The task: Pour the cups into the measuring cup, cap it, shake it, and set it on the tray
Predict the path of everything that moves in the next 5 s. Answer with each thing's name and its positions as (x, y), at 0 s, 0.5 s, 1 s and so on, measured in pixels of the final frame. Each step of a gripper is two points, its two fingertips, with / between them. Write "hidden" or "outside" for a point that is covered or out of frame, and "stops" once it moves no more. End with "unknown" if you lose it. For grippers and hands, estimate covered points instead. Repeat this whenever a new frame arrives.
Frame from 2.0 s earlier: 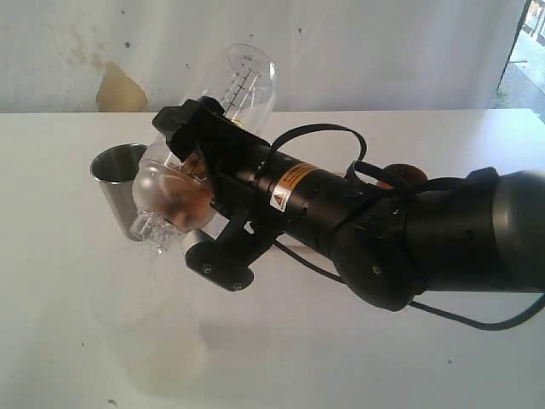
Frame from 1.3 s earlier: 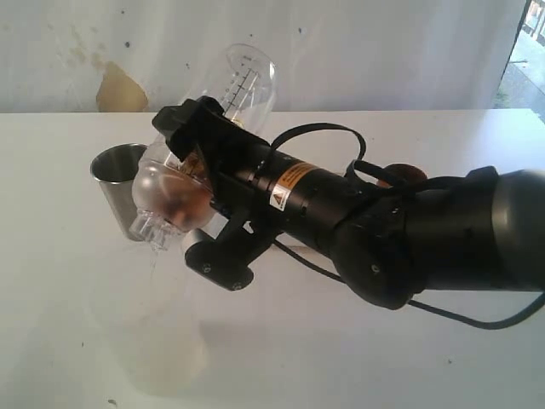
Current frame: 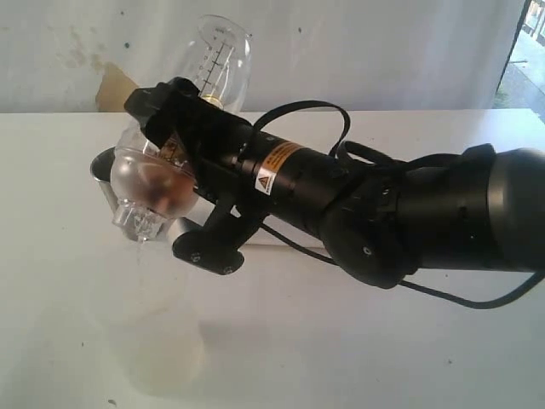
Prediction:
clear plastic measuring shaker: (181, 128) (176, 115) (173, 104) (171, 96) (169, 86) (170, 84) (172, 66) (172, 66) (172, 65) (172, 65) (168, 67)
robot's right gripper: (189, 144)/(132, 98) (184, 134)/(127, 88) (180, 121)/(123, 72) (177, 112)/(120, 62) (174, 101)/(118, 48) (174, 101)/(119, 47) (179, 80)/(129, 20) (178, 79)/(129, 19) (178, 79)/(129, 19) (178, 79)/(129, 19) (172, 80)/(120, 22)

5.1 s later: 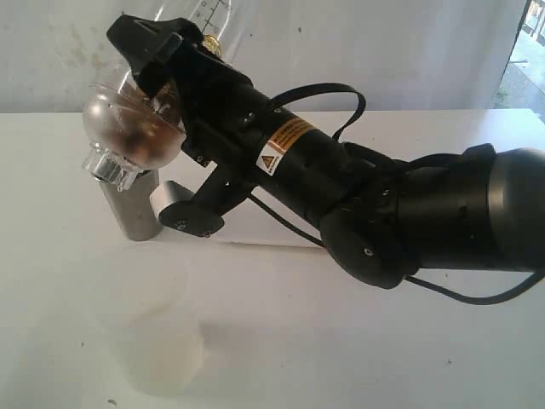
clear plastic measuring shaker: (167, 67) (164, 67) (157, 70) (147, 80) (142, 92) (152, 94) (169, 92) (176, 101) (178, 111) (170, 122) (173, 134)
robot's right gripper: (168, 81)/(114, 25) (165, 83)/(109, 28) (157, 86)/(97, 35) (151, 87)/(88, 40) (144, 101)/(79, 62) (145, 103)/(80, 64) (191, 121)/(142, 65) (197, 137)/(154, 77) (181, 123)/(126, 75) (175, 130)/(115, 88) (177, 149)/(121, 103)

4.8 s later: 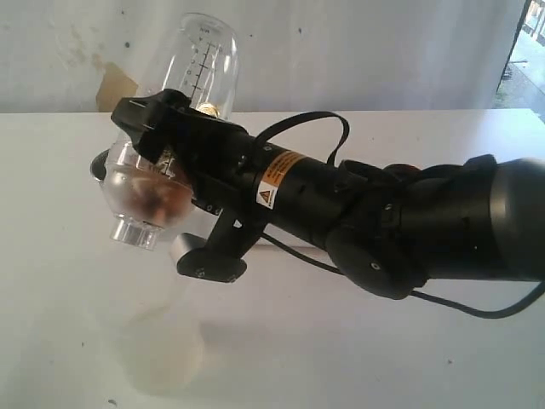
clear plastic measuring shaker: (172, 132) (175, 136) (260, 113) (286, 119) (295, 130) (288, 148) stops
robot's right gripper: (179, 146)/(118, 107) (168, 166)/(157, 85) (251, 89)/(326, 85) (243, 109)/(315, 96) (260, 131)/(310, 111) (253, 151)/(299, 131) (250, 158)/(305, 133) (255, 155)/(312, 132) (250, 154)/(307, 128) (249, 104)/(311, 77) outside

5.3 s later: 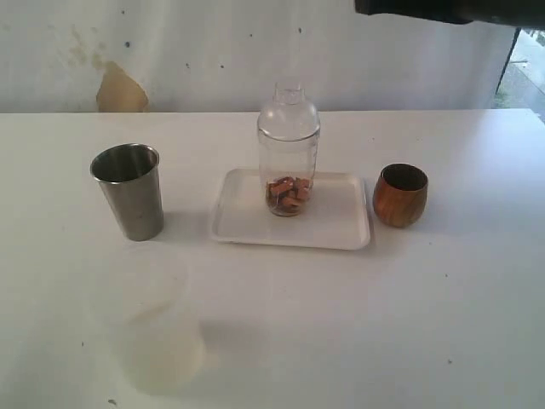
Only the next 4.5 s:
robot's right gripper: outside (500, 6)/(500, 6) outside outside outside outside outside outside stops

